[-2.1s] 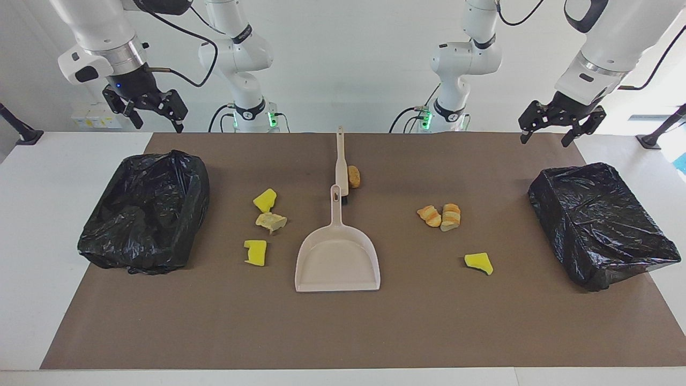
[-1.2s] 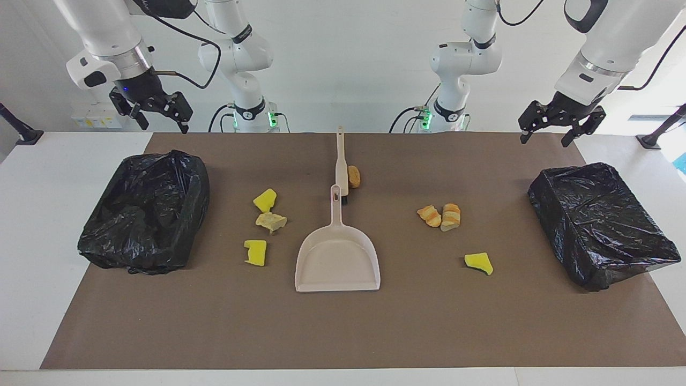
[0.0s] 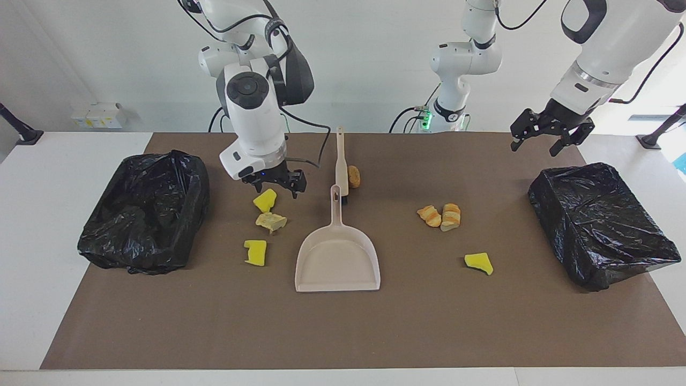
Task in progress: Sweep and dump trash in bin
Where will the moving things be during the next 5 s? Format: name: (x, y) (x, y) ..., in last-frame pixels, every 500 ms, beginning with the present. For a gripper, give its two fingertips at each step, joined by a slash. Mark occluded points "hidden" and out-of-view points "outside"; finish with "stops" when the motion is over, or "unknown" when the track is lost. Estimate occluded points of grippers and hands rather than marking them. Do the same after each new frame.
beige dustpan: (338, 250) (338, 250) (338, 250) (334, 252) (327, 251) (314, 247) (301, 242) (293, 239) stops
robot's left gripper: (515, 150)/(550, 154) (486, 170)/(520, 175) (463, 174)/(495, 181) (457, 172)/(490, 180) (441, 168)/(473, 177) (394, 162)/(423, 171) (343, 154)/(369, 159) (325, 147)/(350, 152) (330, 152)/(346, 155) (335, 153)/(345, 154) (338, 149)/(345, 150)
robot's right gripper: (278, 196)/(310, 200) (323, 205)/(353, 206) (324, 205)/(352, 207) (335, 210)/(345, 210) (319, 212)/(329, 212) (271, 207)/(280, 202) (245, 225)/(251, 216) (248, 238)/(250, 228) stops

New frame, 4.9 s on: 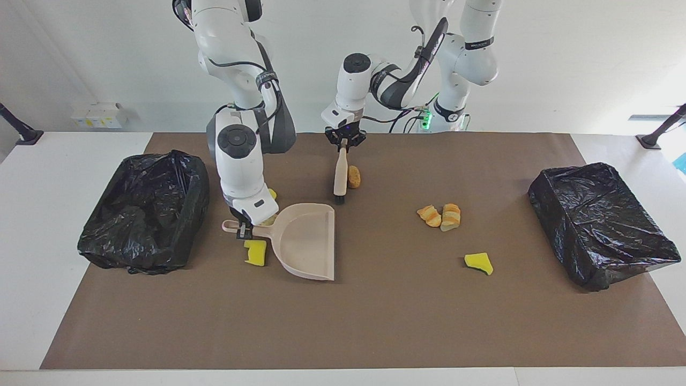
beige dustpan: (293, 239) (296, 238) (297, 238) (295, 236) (294, 235) (308, 232) (327, 229) (329, 229) (331, 228) (332, 227) (334, 223)
beige hand brush: (341, 168) (349, 162) (354, 162) (376, 169) (358, 163) (400, 191) (434, 200) (443, 198) (453, 195) (453, 192) (416, 192)
brown oval bread roll: (354, 176) (354, 176) hidden (355, 177) (363, 182) (408, 210) (436, 220) (414, 215) (392, 210) (380, 206) (381, 207)
small croissant: (429, 216) (429, 216) (429, 216) (429, 216) (429, 216) (429, 216) (433, 217) (433, 217) (433, 217) (430, 219) (395, 225)
striped croissant piece: (450, 217) (450, 217) (450, 217) (450, 217) (450, 217) (451, 217) (454, 219) (454, 219) (453, 219) (450, 220) (413, 222)
robot's left gripper: (337, 152)/(343, 153) (344, 142)/(351, 142) (377, 149)/(385, 149) (352, 132)/(359, 134) (363, 142)/(369, 145) (400, 172)/(407, 174) (428, 176)/(436, 177) (480, 177)/(488, 176) (461, 181)/(467, 180) (425, 177)/(431, 175) (398, 179)/(405, 176)
robot's right gripper: (249, 238)/(251, 228) (253, 238)/(255, 228) (253, 237)/(255, 228) (253, 237)/(254, 227) (253, 236)/(254, 227) (266, 234)/(267, 224) (288, 227)/(290, 218) (293, 225)/(294, 216) stops

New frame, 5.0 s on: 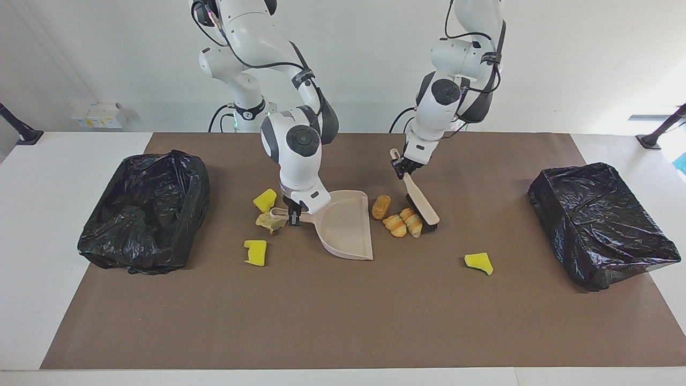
beige dustpan: (334, 223) (334, 223) (334, 223) (334, 223) (334, 222) (334, 221) (333, 221) (333, 221) (333, 221) (331, 222) (314, 221)
beige hand brush: (416, 192) (385, 192) (391, 194) (435, 210) (507, 238) (462, 233) (426, 222) (402, 210) (364, 197) (394, 208) (404, 206)
brown oval bread roll: (381, 207) (372, 205) (371, 208) (370, 207) (372, 207) (371, 206) (370, 205) (356, 201) (323, 217) (321, 218) (304, 217)
small croissant: (394, 225) (381, 228) (381, 228) (381, 228) (381, 228) (381, 228) (376, 225) (360, 223) (335, 233) (334, 234) (317, 235)
striped croissant piece: (413, 222) (401, 225) (399, 225) (398, 225) (399, 225) (399, 225) (393, 220) (372, 212) (336, 208) (335, 209) (320, 208)
tapered yellow sponge piece: (479, 262) (479, 262) (479, 262) (479, 262) (472, 259) (440, 246) (412, 232) (389, 222) (348, 215) (349, 219) (335, 219)
robot's left gripper: (398, 179)/(405, 176) (370, 174)/(376, 173) (380, 178)/(387, 177) (445, 208)/(453, 206) (502, 220)/(510, 220) (459, 214)/(467, 216) (415, 196)/(423, 197) (380, 184)/(388, 184) (356, 176)/(364, 177) (386, 190)/(393, 190) (394, 182)/(401, 182)
robot's right gripper: (294, 224)/(295, 215) (294, 223)/(294, 215) (294, 223)/(294, 214) (293, 223)/(294, 214) (293, 223)/(294, 214) (293, 222)/(294, 213) (293, 222)/(294, 213) (293, 222)/(294, 213) (293, 222)/(294, 213) (292, 222)/(293, 213) (260, 217)/(262, 208)

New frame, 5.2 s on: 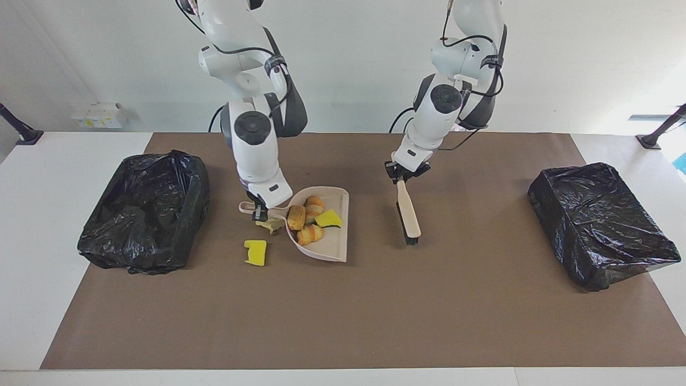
beige dustpan: (308, 221) (259, 212) (140, 193) (110, 187) (96, 187) (95, 186) (94, 181) (93, 169) (87, 173) (93, 175) (98, 154)
beige hand brush: (405, 204) (391, 190) (353, 163) stops
brown oval bread roll: (297, 217) (243, 206) (116, 186) (90, 182) (86, 184) (103, 187) (134, 190) (180, 196) stops
small croissant: (310, 235) (256, 224) (129, 206) (104, 202) (99, 205) (110, 208) (121, 206) (122, 194) (121, 200) (144, 216) (152, 224)
striped croissant piece: (314, 208) (265, 197) (147, 178) (119, 176) (114, 179) (128, 181) (145, 183) (153, 185) (150, 185) (144, 191) (144, 191)
tapered yellow sponge piece: (329, 219) (278, 210) (155, 192) (132, 190) (128, 193) (142, 199) (156, 204) stops
robot's left gripper: (390, 177)/(397, 177) (356, 154)/(363, 154) (344, 147)/(351, 147) (342, 154)/(364, 152) (373, 172)/(400, 171) (426, 182)/(456, 185) (491, 176)/(525, 182) (511, 157)/(546, 162) (518, 147)/(554, 150) (525, 149)/(562, 151) (532, 151)/(569, 152)
robot's right gripper: (239, 212)/(242, 202) (145, 198)/(151, 188) (76, 178)/(83, 169) (44, 176)/(50, 166) (30, 177)/(36, 167) (32, 178)/(37, 168) (26, 165)/(30, 154) (29, 158)/(33, 148) (23, 166)/(27, 155) (27, 163)/(30, 152) (57, 131)/(64, 121)

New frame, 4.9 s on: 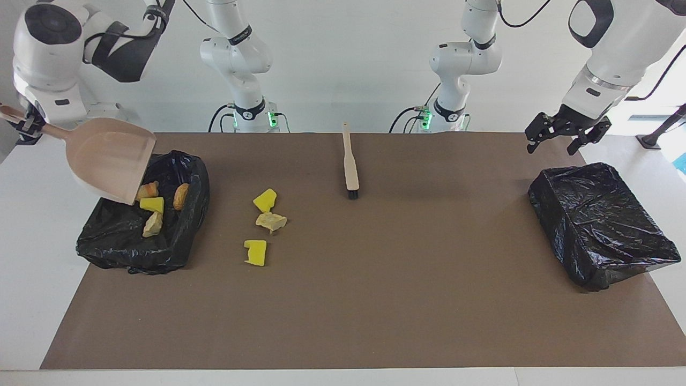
beige dustpan: (98, 154) (175, 179) (258, 214) (324, 244) (364, 260) stops
beige hand brush: (350, 164) (350, 164) (350, 164) hidden hidden hidden (350, 164) (350, 164) (350, 164) (350, 164) (332, 165)
robot's left gripper: (532, 150)/(569, 152) (534, 154)/(572, 155) (532, 155)/(570, 156) (531, 155)/(569, 157) (527, 155)/(565, 157) (517, 158)/(555, 161) (499, 174)/(536, 178) (444, 204)/(480, 210) (385, 217)/(418, 222) (351, 216)/(381, 219) (344, 220)/(373, 221)
robot's right gripper: (47, 130)/(54, 121) (132, 151)/(142, 144) (245, 179)/(257, 175) (322, 211)/(333, 210) (357, 219)/(367, 218) (349, 219)/(373, 217) (321, 168)/(352, 165) (319, 139)/(346, 135) (335, 143)/(360, 139) (342, 146)/(352, 145) (333, 146)/(340, 146)

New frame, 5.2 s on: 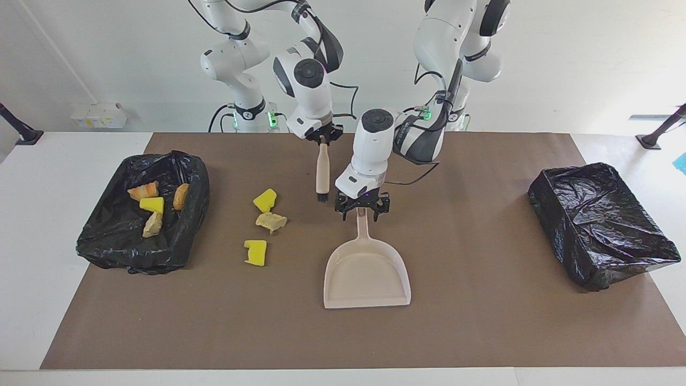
beige dustpan: (367, 265) (366, 265) (384, 267) (403, 269) (405, 252) (404, 231) (394, 219) (387, 211) (383, 208) stops
beige hand brush: (323, 166) (262, 178) (262, 187) (266, 195) (266, 196) (262, 196) (244, 221) (253, 228) (277, 209) (299, 194) (331, 186)
yellow sponge chunk: (265, 199) (265, 199) (273, 198) (282, 197) (296, 198) (309, 199) (309, 199) (309, 199) (309, 199) (324, 195) (353, 187)
pale crumpled scrap: (271, 222) (271, 222) (277, 220) (284, 219) (298, 218) (312, 218) (312, 218) (312, 218) (312, 218) (327, 214) (356, 208)
notched yellow sponge piece: (255, 252) (255, 252) (255, 252) (255, 252) (255, 252) (255, 252) (255, 252) (270, 241) (290, 221) (311, 210) (342, 203)
robot's left gripper: (345, 220)/(373, 221) (353, 222)/(363, 222) (368, 224)/(378, 223) (398, 220)/(409, 221) (431, 214)/(440, 219) (446, 205)/(451, 213) (434, 196)/(437, 205) (428, 194)/(431, 202) (425, 191)/(427, 199) (418, 191)/(421, 199) (416, 190)/(419, 198)
robot's right gripper: (320, 144)/(328, 144) (257, 156)/(265, 156) (241, 166)/(249, 166) (265, 171)/(272, 171) (296, 174)/(303, 174) (264, 170)/(272, 171) (214, 197)/(223, 196) (244, 206)/(251, 204) (267, 183)/(275, 182) (291, 171)/(298, 170) (334, 164)/(341, 162)

